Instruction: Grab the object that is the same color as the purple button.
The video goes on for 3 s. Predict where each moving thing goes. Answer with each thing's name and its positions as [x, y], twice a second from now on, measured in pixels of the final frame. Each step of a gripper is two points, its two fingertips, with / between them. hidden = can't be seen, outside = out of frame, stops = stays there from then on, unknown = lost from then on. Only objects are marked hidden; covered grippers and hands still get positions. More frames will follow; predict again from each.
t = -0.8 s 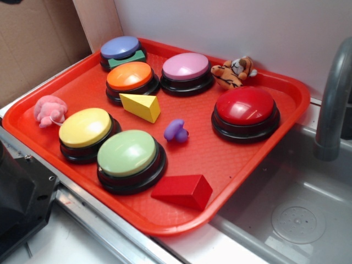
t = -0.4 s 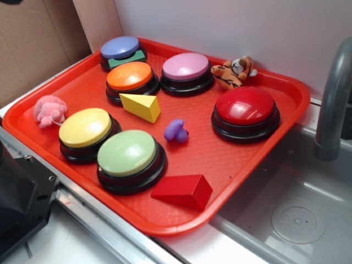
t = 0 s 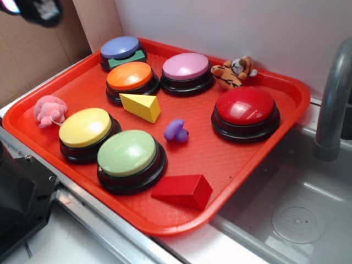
small purple rubber duck: [177, 131] [177, 131] [177, 131] [176, 131] [175, 131] [147, 93] [95, 38]
robot's right gripper: [29, 15]/[57, 22] [96, 59]/[132, 67] [138, 94]/[175, 103] [163, 128]/[199, 139] [172, 137]/[198, 147] [154, 111]/[174, 117] [100, 50]/[118, 53]

